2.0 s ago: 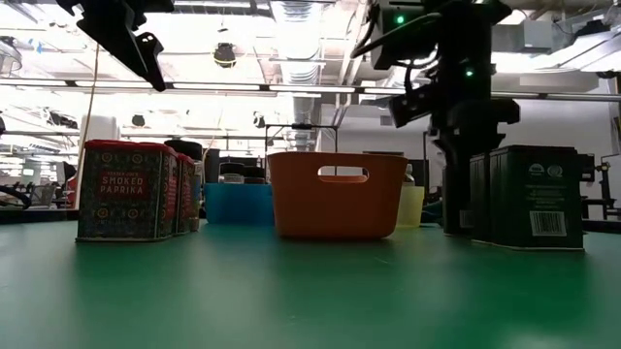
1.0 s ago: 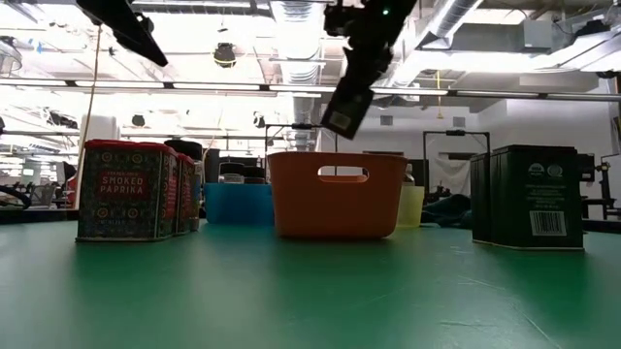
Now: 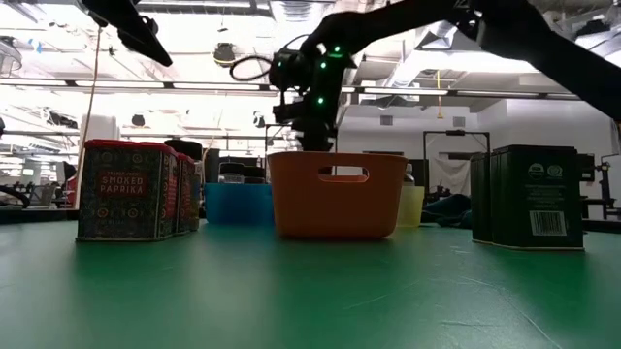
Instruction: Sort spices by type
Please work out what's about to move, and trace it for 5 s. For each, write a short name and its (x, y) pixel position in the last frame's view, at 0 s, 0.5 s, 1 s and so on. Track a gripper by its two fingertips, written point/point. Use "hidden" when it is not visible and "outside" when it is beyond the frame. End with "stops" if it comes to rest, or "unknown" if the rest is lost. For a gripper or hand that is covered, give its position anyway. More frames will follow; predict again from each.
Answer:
dark green spice tin: (504, 198) (504, 198) (504, 198) (504, 198) (506, 198) (518, 198) (525, 199) (525, 199) (527, 199) (499, 178) (404, 110)
dark green spice tin: (537, 198) (537, 198) (537, 198) (537, 198) (539, 198) (548, 198) (554, 199) (554, 199) (558, 199) stops
robot's left gripper: (169, 63)/(155, 46) (166, 64)/(151, 47) (166, 63)/(150, 44) (164, 61)/(145, 39) (165, 60)/(143, 40) (163, 61)/(142, 40) (159, 65)/(136, 44) (155, 66)/(132, 44) (154, 66)/(132, 44) (155, 67)/(132, 46) (170, 57)/(150, 36)
robot's right gripper: (305, 176)/(309, 174) (306, 181)/(312, 179) (318, 133)/(324, 135) (386, 91)/(381, 98) (450, 159)/(441, 155) (481, 194)/(468, 182) (470, 157)/(461, 155) (487, 155)/(476, 154) (529, 193)/(509, 185) (508, 192)/(498, 188) (401, 105)/(402, 108)

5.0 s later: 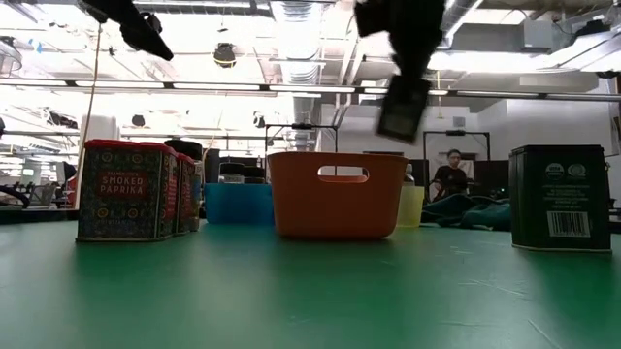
dark green spice tin: (404, 110) (342, 108) (319, 131) hidden hidden hidden hidden hidden hidden hidden hidden
robot's left gripper: (170, 57)/(150, 36) (175, 63)/(157, 42) (176, 63)/(159, 42) (166, 55)/(145, 31) (165, 56)/(145, 31) (165, 56)/(145, 31) (165, 57)/(145, 32) (164, 57)/(144, 32) (165, 58)/(145, 34) (163, 60)/(140, 37) (156, 66)/(133, 44)
robot's right gripper: (401, 105)/(402, 108) (336, 101)/(340, 102) (313, 125)/(317, 124) (315, 160)/(318, 157) (308, 162)/(310, 162) (308, 164)/(310, 164) (314, 182)/(316, 181) (314, 181)/(318, 180) (323, 138)/(325, 143) (337, 99)/(336, 104) (408, 70)/(405, 81)

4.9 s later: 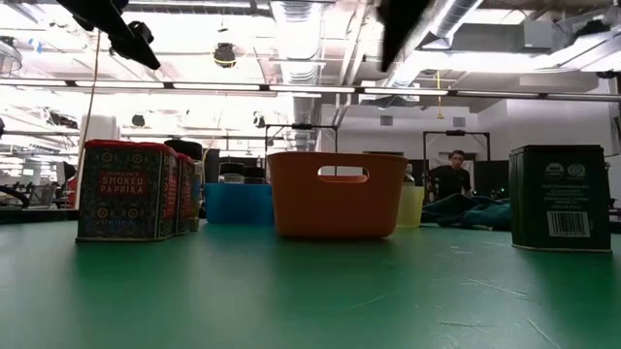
dark green spice tin: (560, 199) (560, 199) (559, 199) (536, 190) (462, 147) (368, 121) (315, 140) (312, 159) hidden hidden hidden
robot's left gripper: (156, 66)/(133, 43) (152, 69)/(129, 47) (151, 71)/(127, 48) (151, 72)/(127, 50) (147, 71)/(123, 51) (148, 65)/(127, 43) (150, 64)/(130, 41) (150, 65)/(131, 42) (148, 66)/(129, 43) (151, 69)/(125, 39) (175, 93)/(144, 69)
robot's right gripper: (385, 65)/(383, 74) (509, 112)/(492, 122) (549, 162)/(524, 162) (539, 195)/(521, 191) (458, 140)/(452, 140) (339, 100)/(342, 101) (301, 143)/(304, 140) (299, 159)/(302, 156) (302, 176)/(305, 171) (298, 123)/(303, 122) (341, 120)/(347, 116)

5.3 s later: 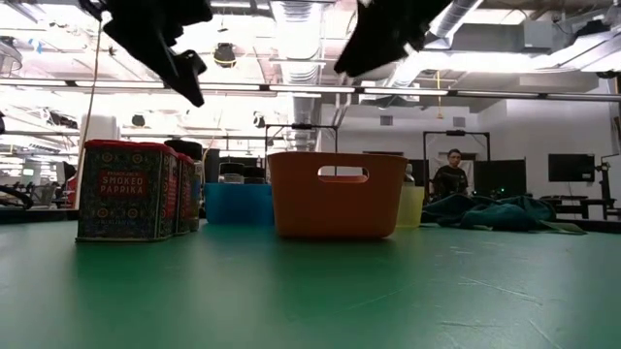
glass spice jar with black lid: (183, 186) (183, 186) (183, 186) (183, 186) (183, 186) (184, 186) (188, 182) (214, 157) (249, 144) (252, 173) (252, 192)
red-lidded smoked paprika tin: (158, 193) (158, 193) (158, 193) (158, 193) (158, 193) (161, 193) (169, 193) stops
robot's left gripper: (200, 102)/(175, 81) (207, 139)/(189, 130) (204, 143)/(187, 134) (199, 144)/(181, 131) (189, 160)/(168, 152) (199, 165)/(179, 157) (199, 162)/(187, 157) (233, 122)/(226, 118) (254, 116)/(255, 115) (259, 161)/(260, 163) (257, 145)/(259, 147)
robot's right gripper: (335, 72)/(348, 77) (293, 73)/(315, 79) (288, 68)/(310, 76) stops

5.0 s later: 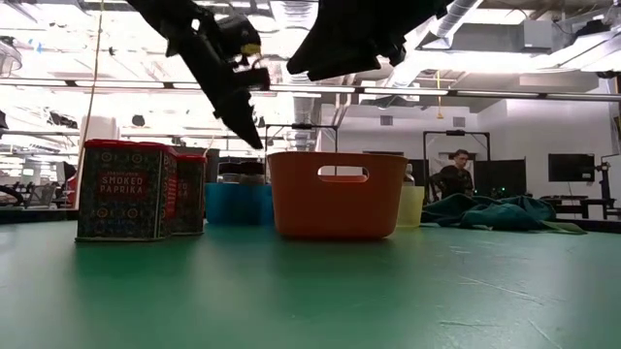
red-lidded smoked paprika tin: (173, 194) (173, 194) (173, 194) (172, 194) (176, 187) (215, 150) (284, 122) (313, 149) (319, 175) (323, 196) (323, 196)
red-lidded smoked paprika tin: (127, 190) (127, 190) (127, 190) (122, 190) (114, 190) stops
robot's left gripper: (257, 145)/(259, 147) (221, 113)/(204, 104) (207, 146)/(196, 131) (205, 183)/(192, 178) (201, 184)/(189, 181) (239, 127)/(228, 119) (301, 100)/(298, 91) (327, 139)/(326, 131) (328, 168)/(325, 160) (307, 79)/(292, 61) (184, 100)/(144, 77)
robot's right gripper: (287, 68)/(309, 76) (291, 74)/(312, 80) (314, 65)/(332, 71) (320, 69)/(339, 74) (322, 72)/(341, 76) (376, 116)/(391, 112) (388, 86)/(404, 85) (414, 91)/(430, 90) (421, 82)/(439, 81) (423, 80)/(441, 80) (414, 74)/(433, 76)

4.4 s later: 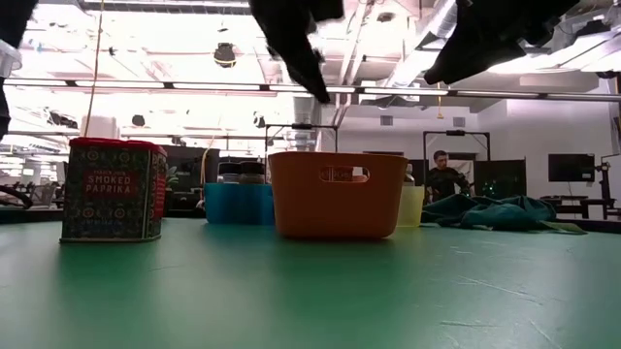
red-lidded smoked paprika tin: (114, 190) (114, 190) (114, 190) (116, 190) (149, 153) (224, 82) (294, 105) (300, 160) (320, 194) stops
robot's left gripper: (324, 101)/(316, 85) (199, 83)/(158, 53) (160, 144)/(123, 130) (141, 175)/(103, 162) (150, 174)/(127, 168) (242, 74)/(225, 56) (298, 111)/(291, 99) (299, 146)/(289, 138) (313, 88)/(303, 74) (245, 54)/(237, 44) (221, 80)/(216, 71)
robot's right gripper: (423, 81)/(441, 80) (419, 76)/(437, 77) (407, 73)/(425, 74) (406, 73)/(424, 74) (405, 71)/(423, 72) (405, 71)/(423, 72) (402, 72)/(421, 73) (402, 72)/(421, 72) (422, 63)/(441, 63) (391, 71)/(400, 81) (413, 77)/(417, 86)

